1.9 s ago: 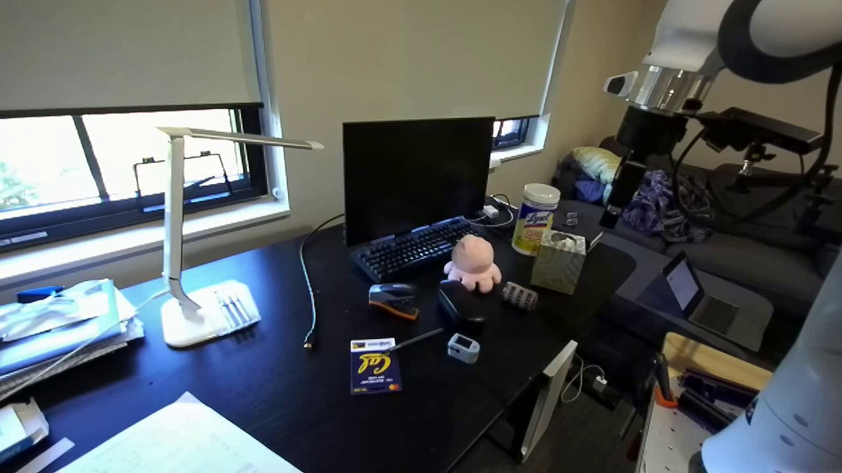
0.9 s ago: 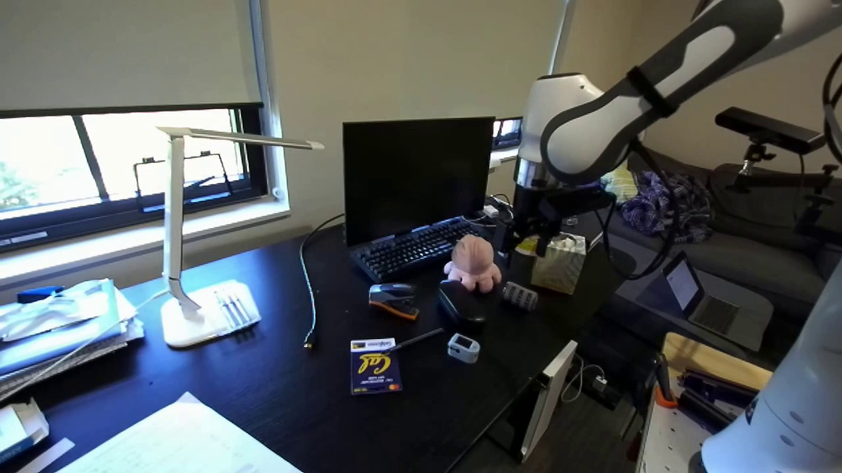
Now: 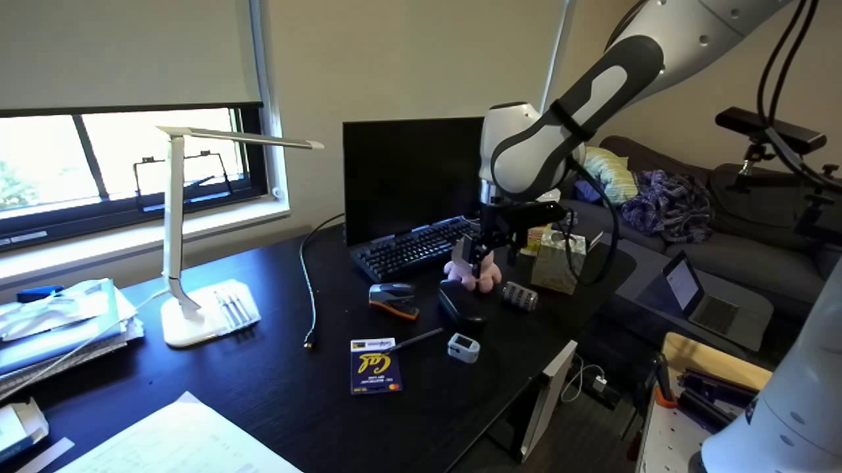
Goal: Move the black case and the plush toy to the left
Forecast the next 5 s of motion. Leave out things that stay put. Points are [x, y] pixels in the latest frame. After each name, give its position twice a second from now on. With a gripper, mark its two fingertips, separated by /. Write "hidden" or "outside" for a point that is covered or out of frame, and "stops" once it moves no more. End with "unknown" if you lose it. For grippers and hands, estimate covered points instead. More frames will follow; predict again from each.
black case: [462, 305] [462, 305] [462, 305] [462, 304] [461, 294] [460, 283] [452, 278] [425, 286] [408, 292] [392, 316] [347, 377]
gripper: [510, 266]/[478, 276] [499, 282]/[464, 290] [481, 293]/[448, 299] [471, 296]/[438, 303] [468, 294]/[439, 301] [468, 293]/[443, 299] [460, 262]/[434, 268] [420, 261]/[392, 270] [409, 271]/[380, 282] [390, 290]/[358, 304] [332, 344]/[286, 364]

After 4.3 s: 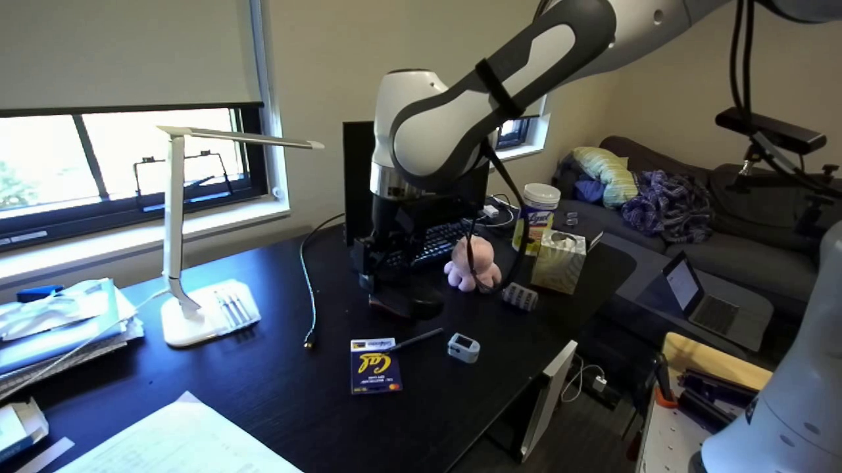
black case: [407, 296] [362, 357] [318, 418] hidden hidden hidden hidden [270, 470] stops
gripper: [404, 277]/[375, 289] [348, 325]/[307, 343] [323, 386]/[274, 408] [312, 423]/[264, 451] [295, 444]/outside [292, 452]/outside [295, 451]/outside [284, 441]/outside [286, 370]/[217, 405] [365, 322]/[313, 345] [426, 278]/[384, 289]

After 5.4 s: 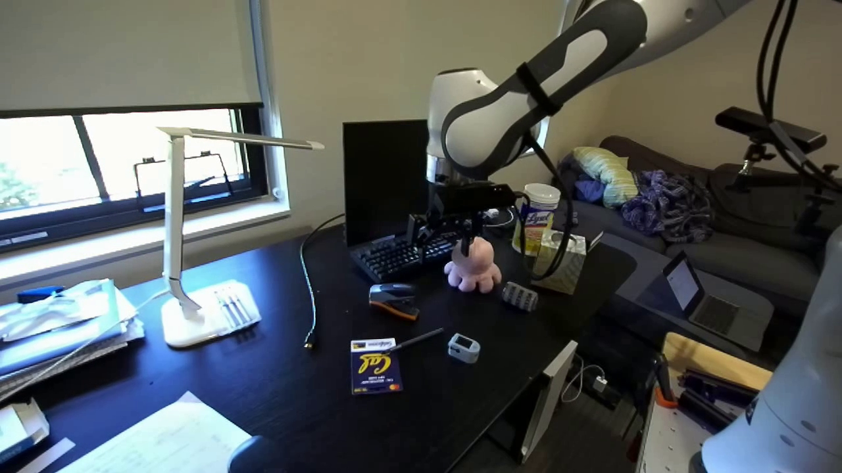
pink octopus plush toy: [472, 264] [472, 264] [472, 264] [472, 264] [472, 264] [472, 264] [472, 264] [472, 265] [470, 267] [466, 269] [452, 265]
gripper: [463, 254]/[425, 261] [475, 247]/[442, 257] [464, 246]/[433, 256] [479, 239]/[448, 246] [497, 241]/[464, 241] [494, 246]/[463, 241] [486, 251]/[454, 250] [486, 252]/[457, 255] [481, 256]/[466, 258] [470, 256]/[468, 256] [454, 254]/[452, 254]

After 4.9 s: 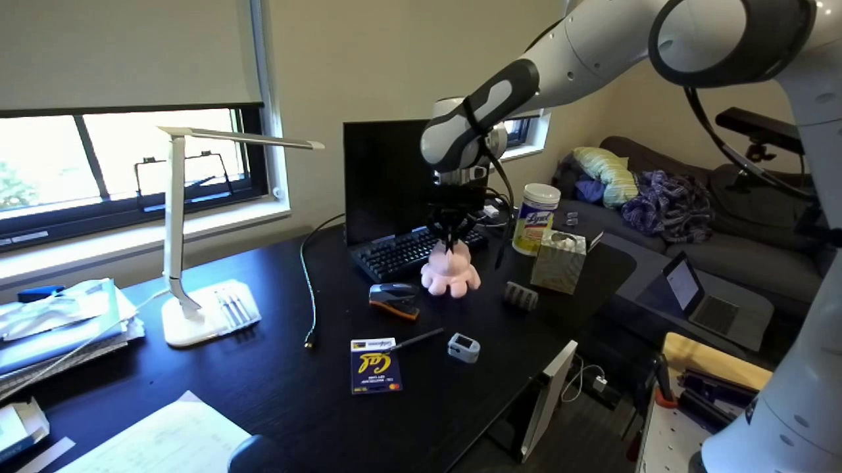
pink octopus plush toy: [450, 269] [456, 252] [449, 229] [445, 236] [426, 256] [412, 256] [405, 283] [383, 322] [384, 298] [373, 343] [338, 373]
gripper: [452, 253]/[451, 253] [459, 243]/[457, 243] [447, 210]/[445, 210] [447, 215]/[446, 215] [415, 241]/[413, 241] [408, 234]/[406, 233] [394, 262]/[392, 261] [363, 298]/[363, 296] [365, 270]/[364, 269] [355, 312]/[355, 311] [329, 333]/[331, 332]

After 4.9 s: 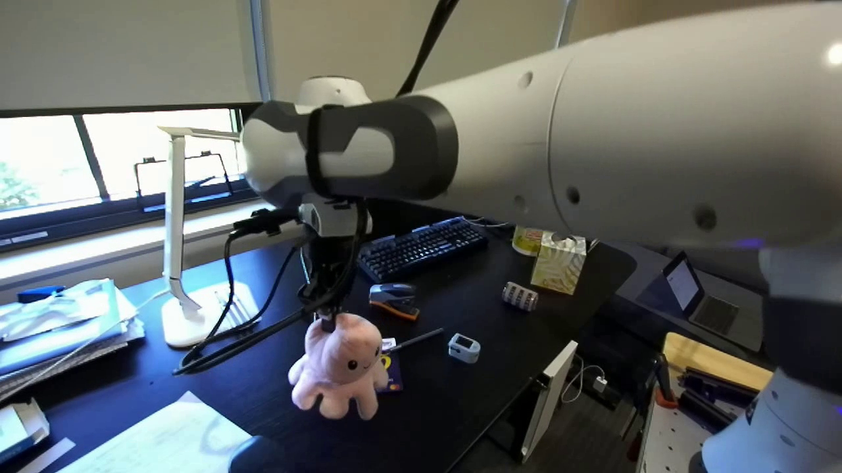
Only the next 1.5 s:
pink octopus plush toy: [339, 367] [330, 411] stops
gripper: [333, 328]/[334, 326] [319, 376]/[321, 373] [316, 374]/[329, 352] [308, 326]/[336, 291]

